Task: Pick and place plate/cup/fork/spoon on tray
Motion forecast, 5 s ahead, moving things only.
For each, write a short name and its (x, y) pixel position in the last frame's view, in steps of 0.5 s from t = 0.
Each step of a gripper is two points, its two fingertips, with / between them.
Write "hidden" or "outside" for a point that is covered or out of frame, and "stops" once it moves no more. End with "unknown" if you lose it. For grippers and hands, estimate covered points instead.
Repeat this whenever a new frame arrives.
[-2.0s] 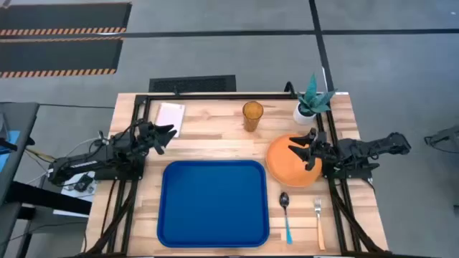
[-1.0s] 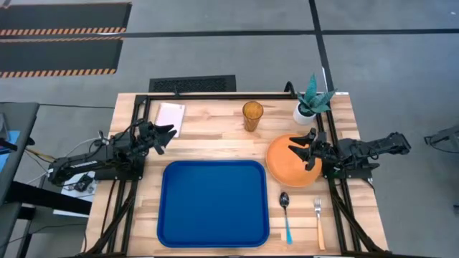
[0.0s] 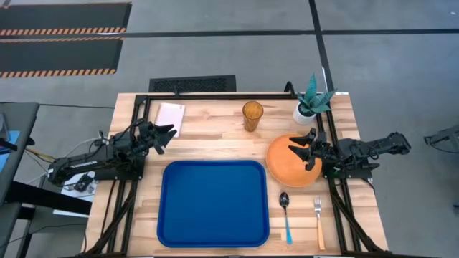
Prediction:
robot's left gripper: (174, 125)/(176, 130) (174, 126)/(175, 128) (172, 123)/(172, 123) (171, 121)/(171, 120) (158, 109)/(153, 109) (192, 106)/(195, 108) (231, 96)/(241, 101) (215, 100)/(224, 107) (181, 90)/(192, 97) (174, 89)/(187, 96) (172, 89)/(185, 96)
robot's right gripper: (288, 146)/(289, 138) (288, 146)/(289, 138) (288, 145)/(289, 139) (290, 139)/(290, 136) (315, 109)/(315, 104) (305, 108)/(313, 101) (312, 111)/(320, 107) (281, 111)/(290, 108) (260, 106)/(268, 104) (256, 112)/(264, 110) (260, 110)/(260, 110)

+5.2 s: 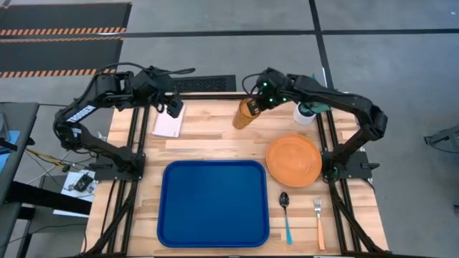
amber cup: (246, 114) (210, 148) (200, 172) (200, 168) (199, 166) (199, 165) (198, 165) (198, 164) (198, 164) (196, 164) (187, 165)
robot's left gripper: (167, 90)/(179, 98) (151, 87)/(163, 94) (149, 89)/(161, 96) (149, 90)/(161, 96) (149, 90)/(161, 96) (148, 91)/(161, 97) (145, 92)/(158, 98) (135, 89)/(147, 94) stops
robot's right gripper: (253, 106)/(254, 106) (216, 139)/(217, 138) (203, 163)/(203, 162) (202, 160)/(203, 159) (201, 160)/(202, 157) (197, 159)/(200, 151) (203, 148)/(205, 140) (226, 149)/(226, 149) (216, 165)/(216, 165) (208, 169)/(208, 169) (197, 174)/(197, 173)

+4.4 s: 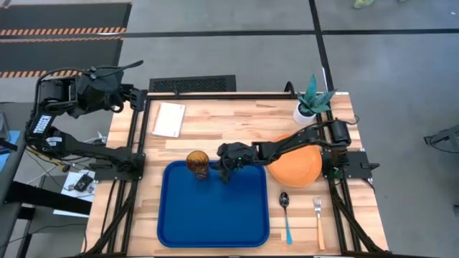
amber cup: (198, 164) (189, 165) (180, 166) (180, 166) (180, 166) (180, 166) (180, 166) (178, 166) stops
robot's right gripper: (210, 168)/(210, 167) (198, 174)/(198, 173) (198, 172)/(198, 172) (196, 171)/(196, 171) (194, 170)/(194, 170) (192, 169)/(192, 169) (192, 169)/(192, 169) (192, 170)/(192, 170) (188, 173)/(188, 173) (195, 169)/(196, 168) (230, 145)/(234, 138)

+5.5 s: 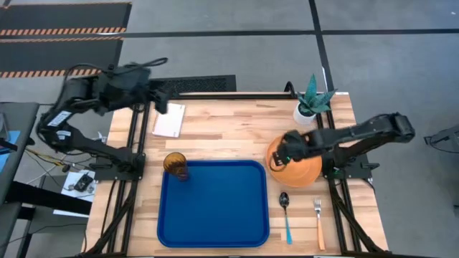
orange plate: (293, 160) (293, 160) (294, 160) (295, 161) (297, 158) (296, 152) (279, 144) (258, 148) (235, 179) (223, 203) (210, 204)
robot's left gripper: (165, 83)/(176, 90) (201, 98)/(210, 108) (213, 103)/(221, 113) (215, 106)/(223, 116) (215, 107)/(223, 118) (209, 106)/(216, 117) (189, 95)/(198, 106) (171, 92)/(181, 101) (154, 96)/(164, 102) (142, 96)/(150, 102) (140, 98)/(148, 104)
robot's right gripper: (280, 158)/(290, 156) (293, 186)/(300, 179) (302, 191)/(306, 181) (305, 194)/(307, 184) (302, 189)/(303, 188) (292, 180)/(292, 180) (281, 168)/(281, 168) (267, 171)/(267, 171) (255, 199)/(255, 199) (242, 225)/(242, 225) (227, 226)/(227, 226)

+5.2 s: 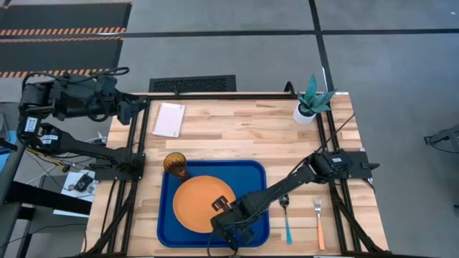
orange plate: (204, 204) (203, 209) (207, 207) (206, 210) (204, 212) (198, 214) (192, 214) stops
robot's right gripper: (227, 228)/(227, 228) (225, 233)/(222, 230) (228, 238)/(224, 229) (250, 215)/(253, 209) (239, 208)/(242, 204) (230, 207)/(234, 204) (223, 203)/(226, 200) (226, 217)/(229, 212) (217, 224)/(220, 220) (224, 218)/(226, 214) (283, 222)/(292, 217)

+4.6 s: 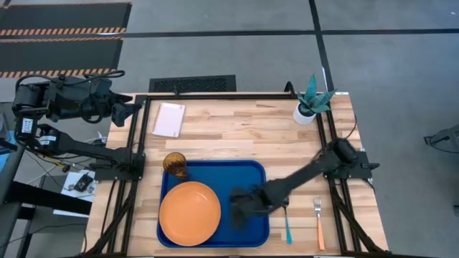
spoon with turquoise handle: (286, 217) hidden (286, 217) (271, 213) (255, 208) (241, 206) (235, 213) stops
robot's right gripper: (234, 216)/(237, 211) (283, 222)/(294, 216) (278, 215)/(287, 211) (283, 215)/(283, 215) (275, 211)/(276, 211) (235, 196)/(236, 196) (233, 207)/(234, 207) (233, 205)/(236, 205) (236, 200)/(244, 199) (282, 203)/(294, 200) (312, 223)/(324, 220)

